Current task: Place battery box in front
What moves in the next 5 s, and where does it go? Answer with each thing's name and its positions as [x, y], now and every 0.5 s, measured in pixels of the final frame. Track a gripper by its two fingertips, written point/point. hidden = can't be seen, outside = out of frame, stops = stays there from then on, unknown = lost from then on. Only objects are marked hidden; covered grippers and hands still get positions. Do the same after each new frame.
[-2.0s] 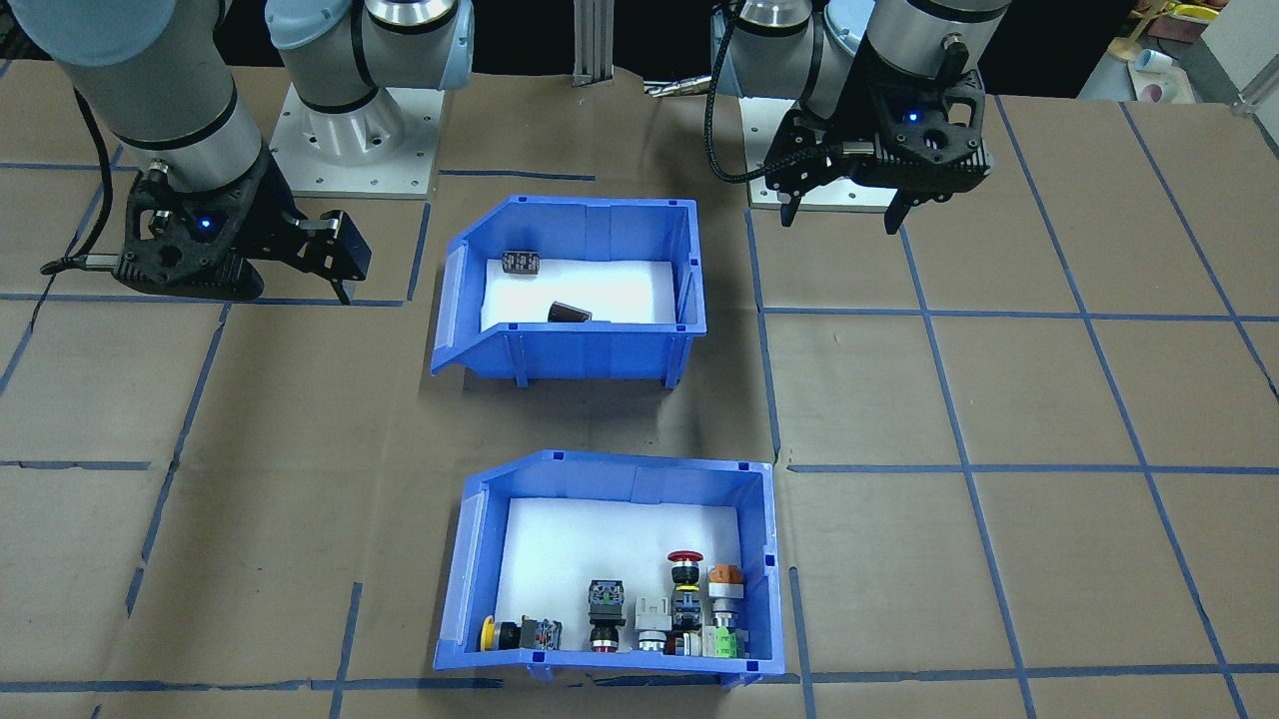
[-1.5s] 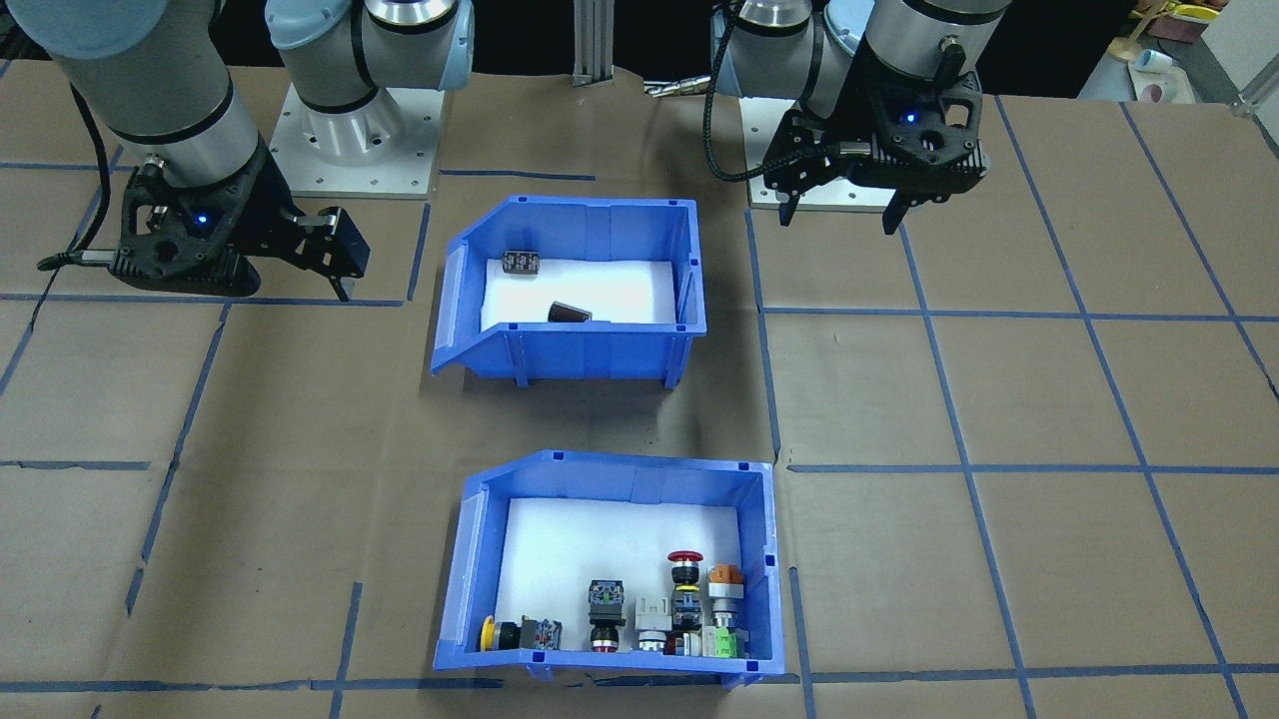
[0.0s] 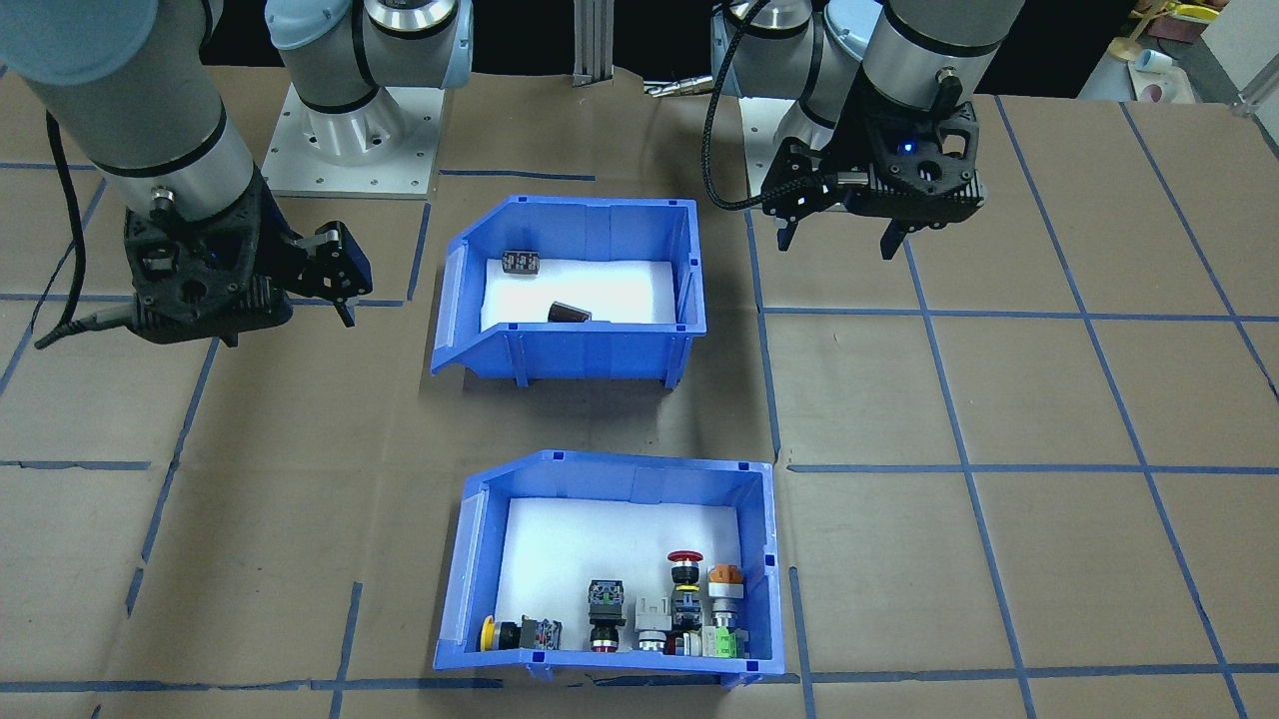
blue bin with black batteries: [572, 292] [572, 292] [572, 292] [572, 292] [572, 292] [572, 292] [572, 292] [572, 292] [571, 299] [570, 305] [598, 323]
blue bin with push buttons: [611, 567] [611, 567] [611, 567] [611, 567] [611, 567] [611, 567] [611, 567] [610, 568] [543, 585] [476, 602] [361, 602]
left gripper: [350, 326]/[230, 344] [412, 371]/[328, 391] [473, 416]/[426, 438] [535, 459]/[521, 483] [590, 473]/[580, 498] [644, 488]/[639, 514] [658, 492]/[654, 511] [656, 494]/[654, 504] [584, 507]/[581, 518] [512, 521]/[508, 533] [380, 519]/[375, 530]
right gripper: [783, 250]/[887, 258] [742, 232]/[810, 245] [701, 215]/[732, 233] [663, 199]/[661, 221] [652, 190]/[651, 212] [642, 182]/[642, 204] [633, 192]/[633, 210] [623, 208]/[623, 220] [615, 223]/[615, 235] [606, 239]/[606, 249] [631, 254]/[630, 264]

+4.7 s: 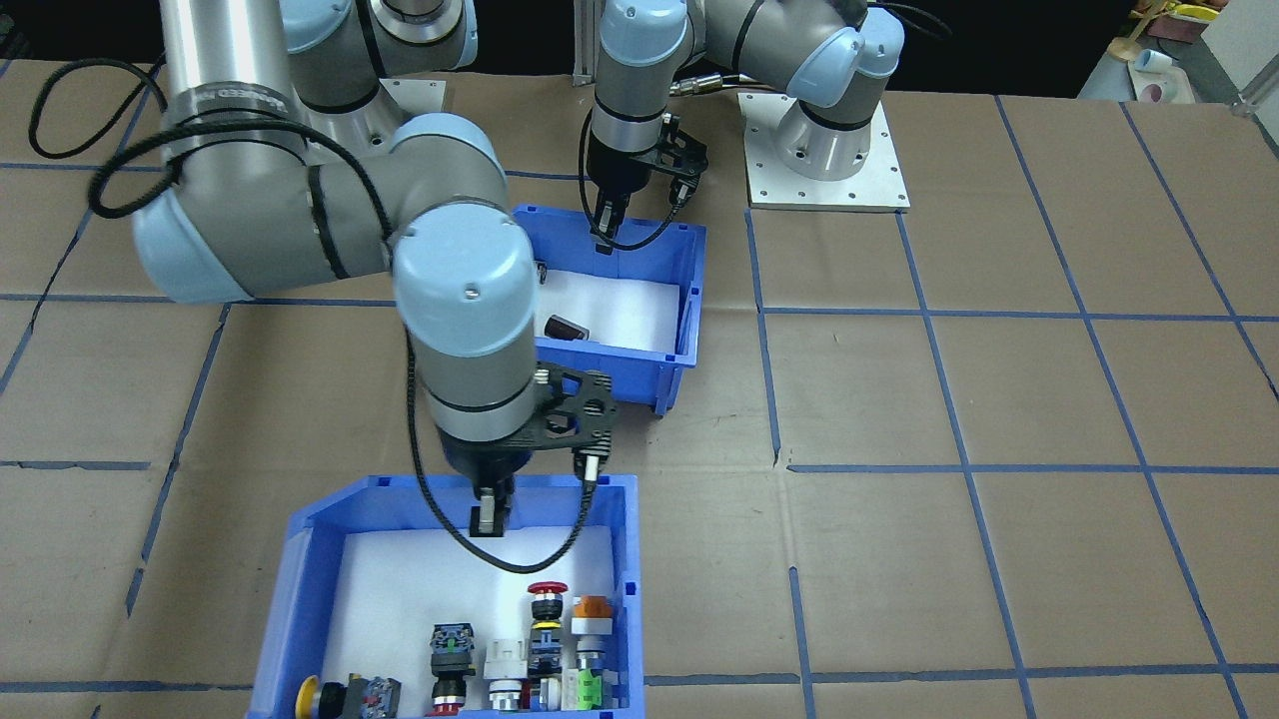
blue bin with black batteries: [570, 308] [611, 330] [652, 353] [639, 434] [623, 504] [604, 526] [585, 548] [572, 563] stops
blue bin with push buttons: [456, 607] [318, 599] [181, 591] [165, 518] [162, 448] [189, 396] [215, 344] [255, 307] [325, 306] [394, 304] [454, 307]
left gripper: [490, 525]/[486, 537] [331, 516]/[325, 527] [172, 508]/[164, 518] [147, 433]/[139, 443] [140, 362]/[132, 372] [175, 308]/[168, 318] [210, 255]/[205, 265] [259, 219]/[255, 229] [339, 223]/[337, 233] [419, 227]/[419, 237] [485, 234]/[485, 243]
right gripper: [604, 244]/[604, 254] [643, 259]/[642, 269] [682, 275]/[680, 285] [678, 351]/[676, 361] [673, 411]/[671, 422] [671, 411]/[667, 426] [669, 411]/[664, 429] [673, 394]/[680, 414] [692, 339]/[738, 358] [710, 285]/[796, 301] [732, 250]/[842, 266]

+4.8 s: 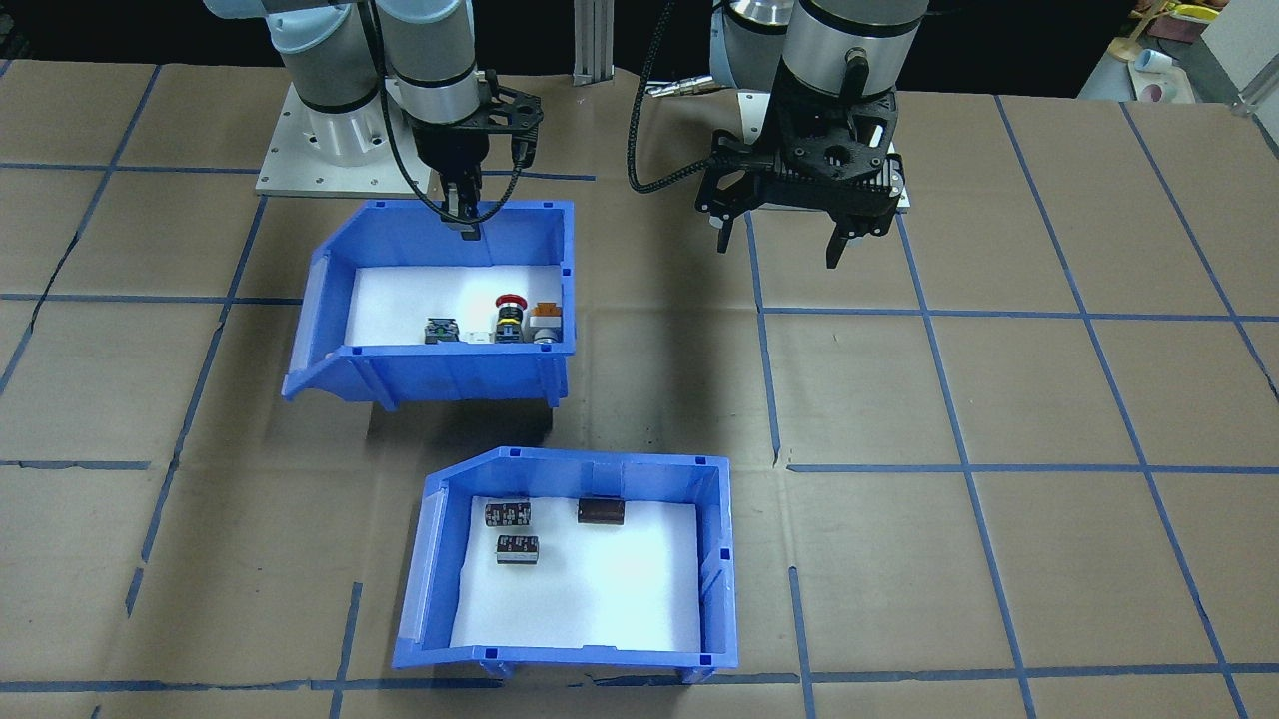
blue bin with push buttons: [436, 304] [481, 311] [526, 319] stops
left gripper: [468, 230]/[468, 240] [512, 239]/[512, 248] [556, 249]/[556, 257] [536, 244]/[533, 255] [514, 238]/[508, 253] [476, 235]/[455, 256] [409, 241]/[347, 267] [343, 246]/[241, 278] [308, 263]/[200, 276] [292, 285]/[179, 285] [324, 318]/[208, 318]
right gripper: [721, 252]/[831, 268] [749, 248]/[859, 264] [776, 244]/[886, 260] [796, 240]/[905, 252] [816, 236]/[923, 245] stops

